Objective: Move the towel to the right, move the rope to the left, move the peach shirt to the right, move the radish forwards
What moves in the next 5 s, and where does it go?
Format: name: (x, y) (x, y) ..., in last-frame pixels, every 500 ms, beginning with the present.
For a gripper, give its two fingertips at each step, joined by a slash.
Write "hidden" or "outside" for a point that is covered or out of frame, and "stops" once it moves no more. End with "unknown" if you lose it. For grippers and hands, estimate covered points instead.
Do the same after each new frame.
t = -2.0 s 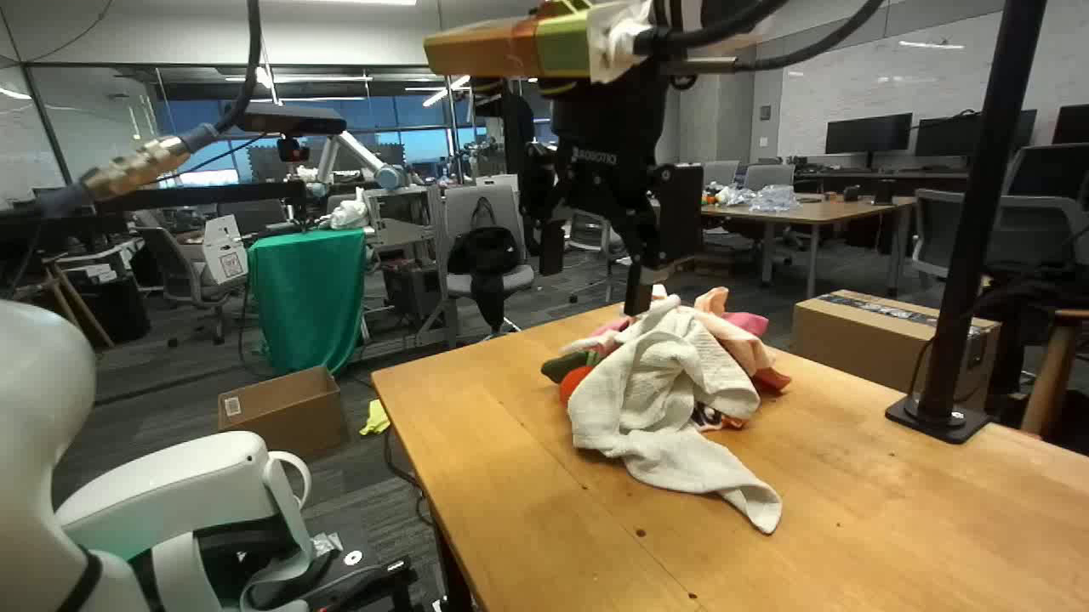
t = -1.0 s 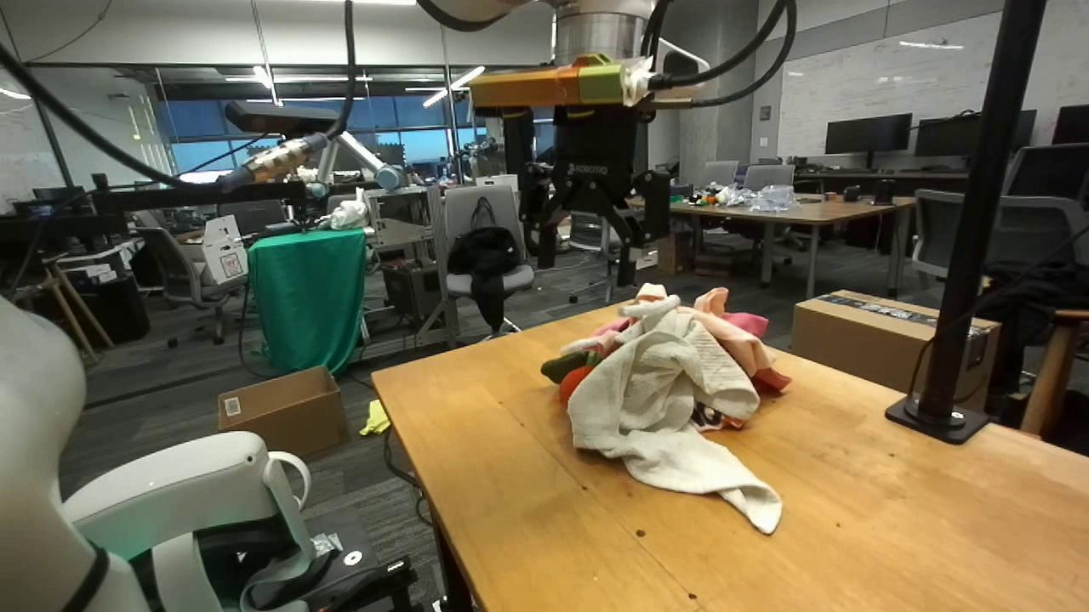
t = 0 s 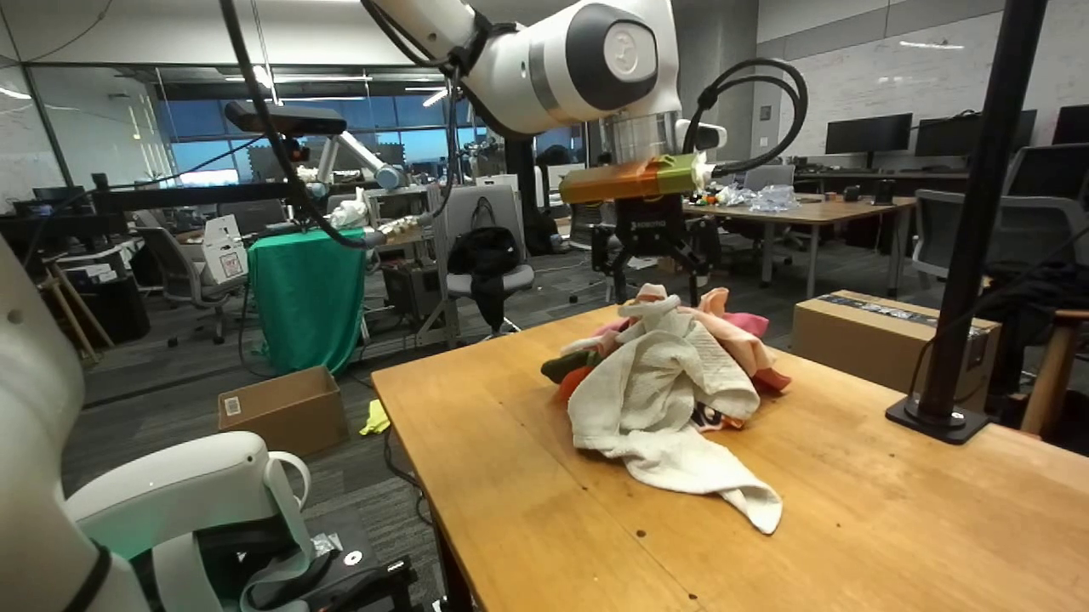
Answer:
white towel: (665, 405) (667, 405) (669, 407) (670, 409) (668, 412) (680, 407) (744, 387) (809, 366) (908, 392) (1055, 553) hidden
gripper: (694, 304)/(626, 303) (725, 319)/(656, 320) (737, 317)/(685, 317) (707, 329)/(695, 328) (676, 345)/(673, 344) (694, 327)/(692, 327) (739, 263)/(736, 263) (809, 181)/(806, 182) (989, 42)/(984, 44) outside outside

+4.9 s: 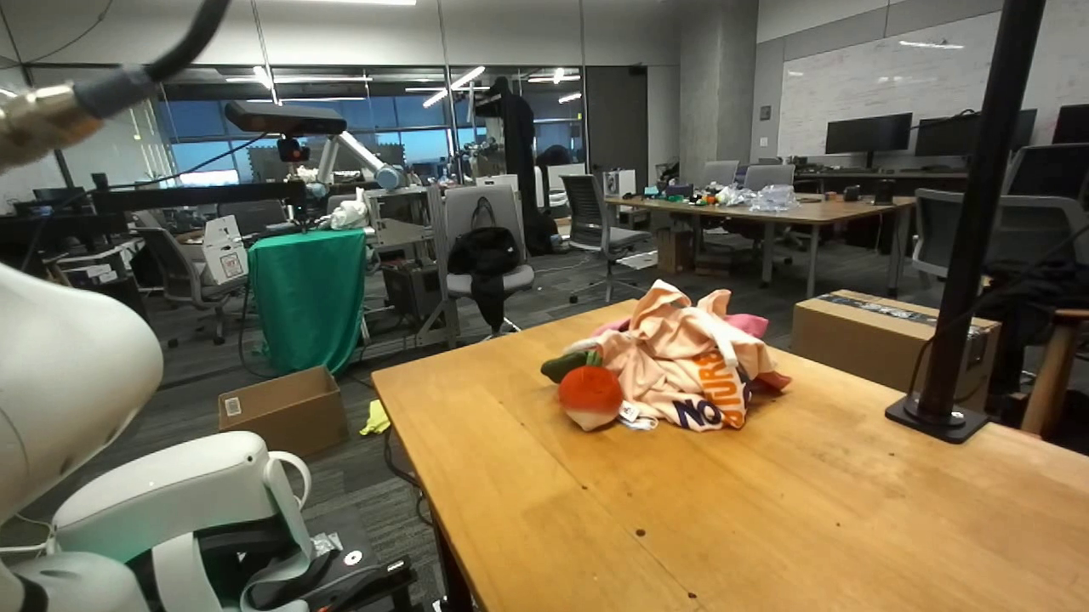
gripper: outside outside outside/(964, 205) (725, 276)/(665, 265) (646, 330)/(586, 311) (662, 357)/(587, 347) (714, 343)/(635, 349) (725, 334)/(648, 339) (727, 340)/(652, 339) (734, 355)/(665, 351) (716, 360)/(690, 358)

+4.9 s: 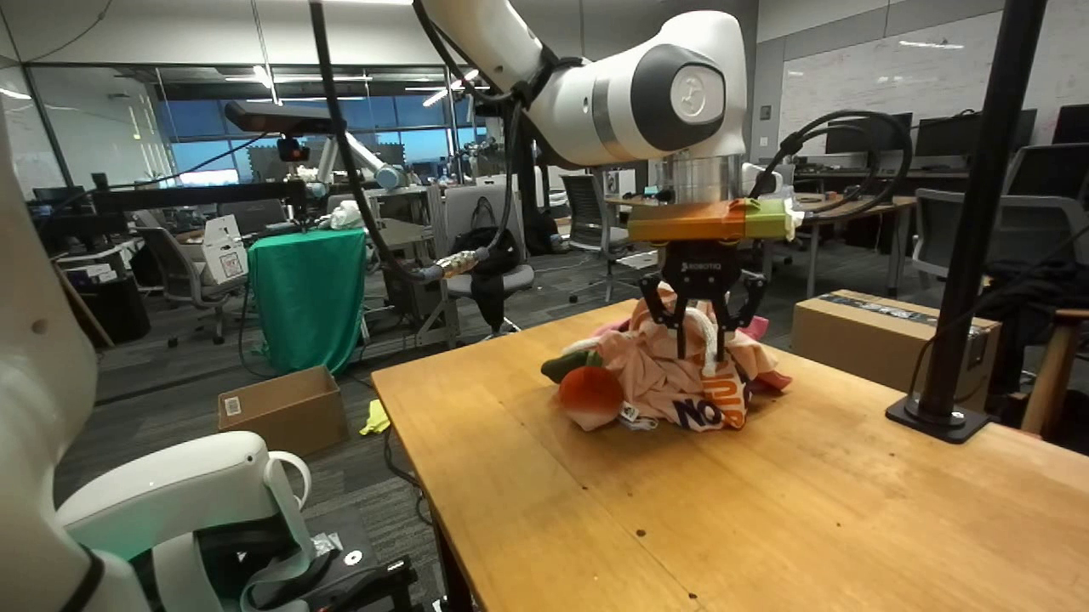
white rope: (659, 333) (657, 333) (657, 333) (657, 333) (657, 333) (661, 333) (665, 323) (640, 312) (611, 308) (591, 306) (574, 311)
gripper: (721, 359)/(683, 357) (706, 359)/(703, 359) (723, 363)/(698, 361) (750, 365)/(683, 359) (750, 373)/(680, 362) (739, 380)/(712, 375) (745, 341)/(736, 340) (697, 269)/(689, 269) (617, 217)/(609, 219) (619, 221)/(611, 221) (575, 253)/(567, 250)

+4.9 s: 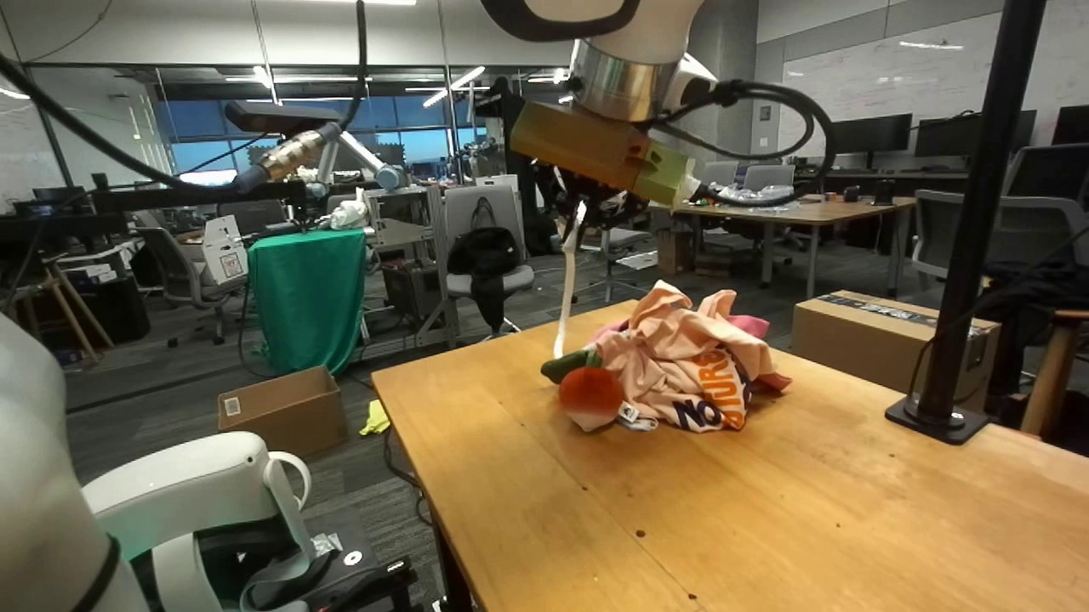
white rope: (575, 309) (570, 319) (550, 330) (535, 341) (526, 347) (516, 353) (509, 355) stops
plush radish with green leaves: (585, 389) (585, 389) (585, 389) (585, 389) (585, 389) (585, 389) (585, 389) (587, 389) (608, 388) stops
gripper: (579, 244)/(571, 241) (548, 307)/(540, 304) (483, 338)/(476, 334) (455, 356)/(449, 352) (424, 359)/(418, 356) (417, 371)/(405, 362) (452, 372)/(411, 344) (525, 377)/(472, 346) (610, 371)/(550, 355) (616, 359)/(558, 342) (593, 354)/(542, 331)

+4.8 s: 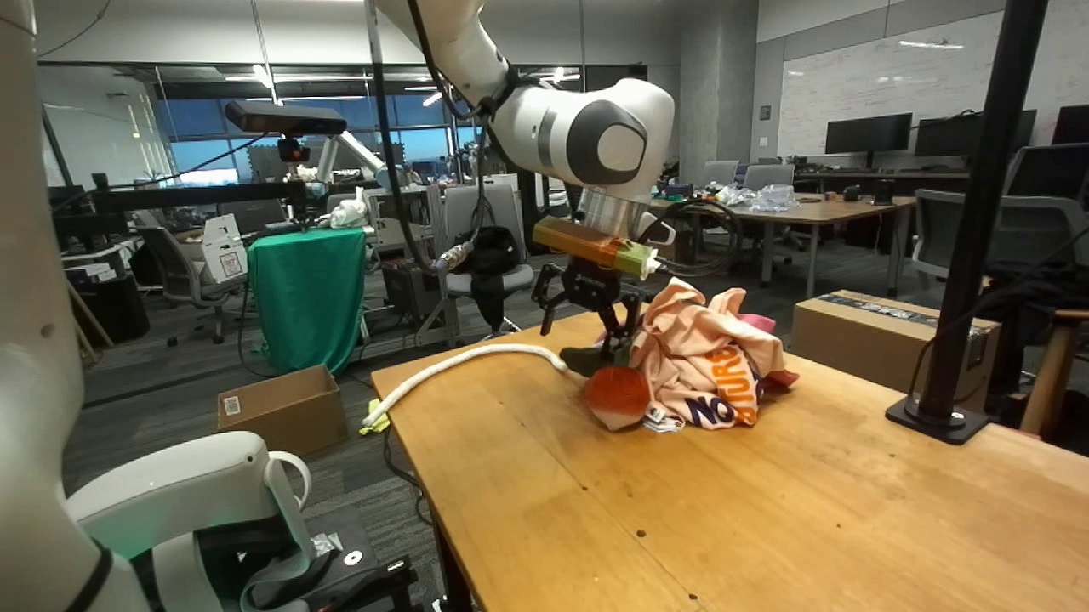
gripper: (601, 358)/(547, 336) (581, 349)/(534, 326) (579, 353)/(536, 332) (591, 363)/(551, 341) (580, 362)/(544, 341) (561, 362)/(530, 340) (582, 369)/(553, 347) (598, 374)/(571, 351) (594, 377)/(577, 362) (586, 372)/(578, 366) (574, 367)/(569, 362)

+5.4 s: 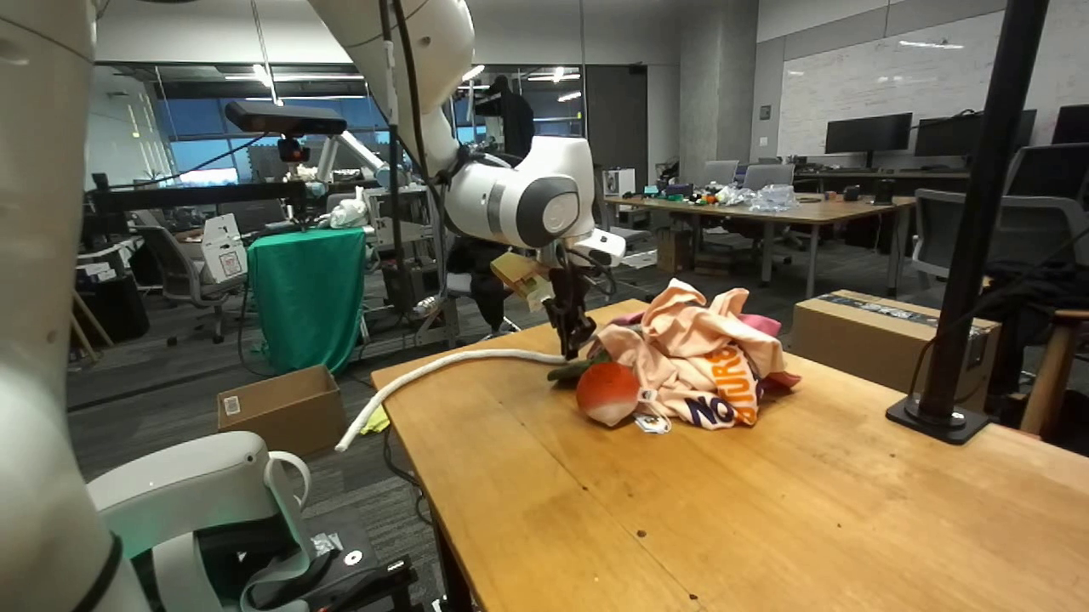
white rope: (488, 364) (493, 360) (501, 353) (510, 345) (518, 336) (525, 331) stops
gripper: (571, 357)/(568, 354) (559, 351)/(556, 348) (570, 343)/(566, 340) (582, 333)/(578, 331) (580, 323)/(577, 321) (578, 318)/(575, 315) (578, 315)/(574, 313) (607, 324)/(588, 314) (596, 310)/(561, 295) (595, 277)/(555, 269) (647, 267)/(602, 269)

